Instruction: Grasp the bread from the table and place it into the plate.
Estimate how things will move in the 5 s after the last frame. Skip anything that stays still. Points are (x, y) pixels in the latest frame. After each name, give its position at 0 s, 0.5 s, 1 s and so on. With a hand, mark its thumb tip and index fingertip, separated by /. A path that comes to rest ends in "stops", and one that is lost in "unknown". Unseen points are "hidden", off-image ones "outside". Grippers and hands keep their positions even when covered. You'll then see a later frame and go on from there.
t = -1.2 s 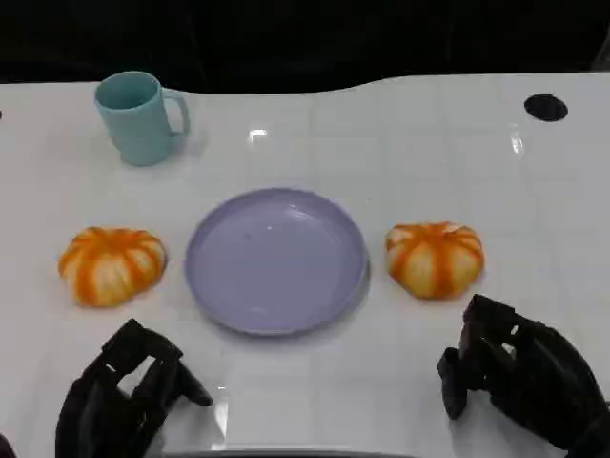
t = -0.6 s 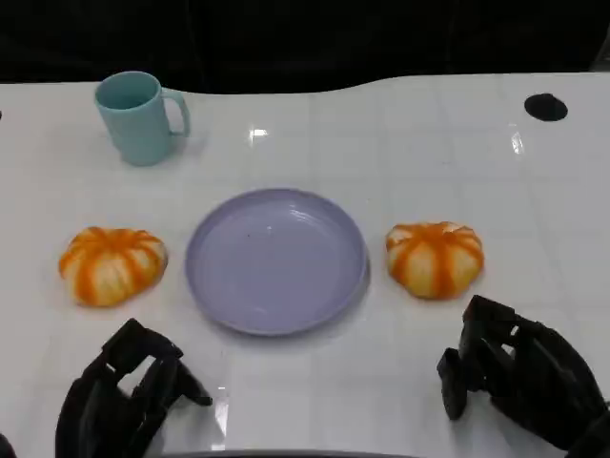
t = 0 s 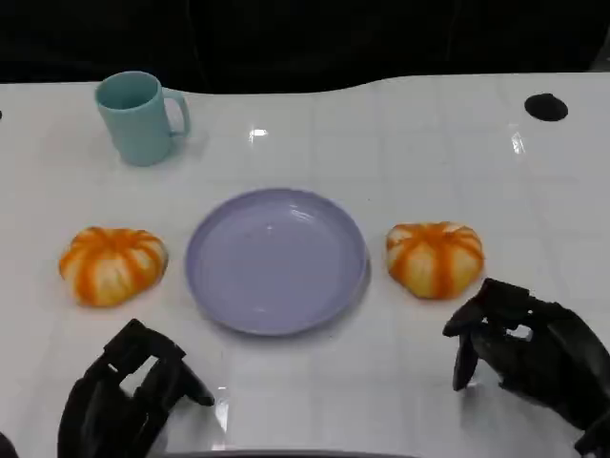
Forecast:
orange striped bread roll: (435, 260) (435, 260) (435, 260) (435, 260) (434, 260) (431, 258) (427, 244) (423, 231) (393, 216) (322, 212) (290, 235)
left robot hand: (212, 402)/(182, 359) (215, 401)/(183, 358) (218, 400)/(186, 357) (221, 398)/(189, 356) (222, 396)/(190, 354) (221, 398)/(189, 355) (222, 400)/(190, 357) (223, 402)/(192, 359) stops
right robot hand: (457, 388)/(444, 333) (468, 352)/(444, 265) (470, 331)/(433, 228) (461, 324)/(413, 224) (446, 315)/(397, 228) (432, 304)/(390, 226) (420, 288)/(392, 219) (408, 271)/(394, 211) (376, 257)/(369, 201) (313, 257)/(298, 199) (285, 278)/(258, 219)

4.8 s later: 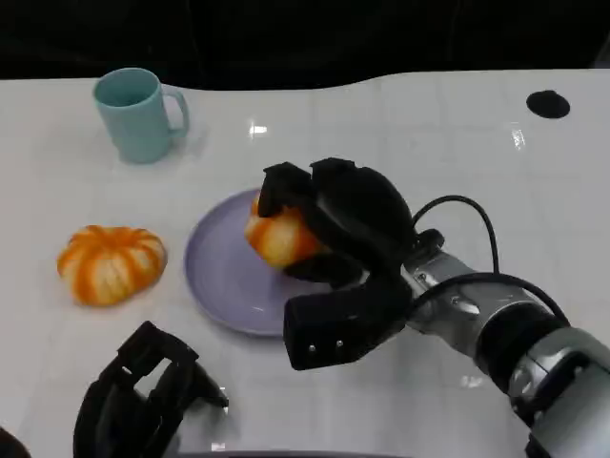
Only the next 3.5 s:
orange striped bread roll: (291, 229) (288, 248) (284, 261) (281, 268) stops
right robot hand: (284, 271)/(262, 215) (287, 292)/(251, 227) (275, 292)/(236, 210) (295, 293)/(254, 205) (362, 295)/(318, 219) (417, 338)/(403, 292) (443, 401)/(450, 353) (453, 430)/(463, 369)

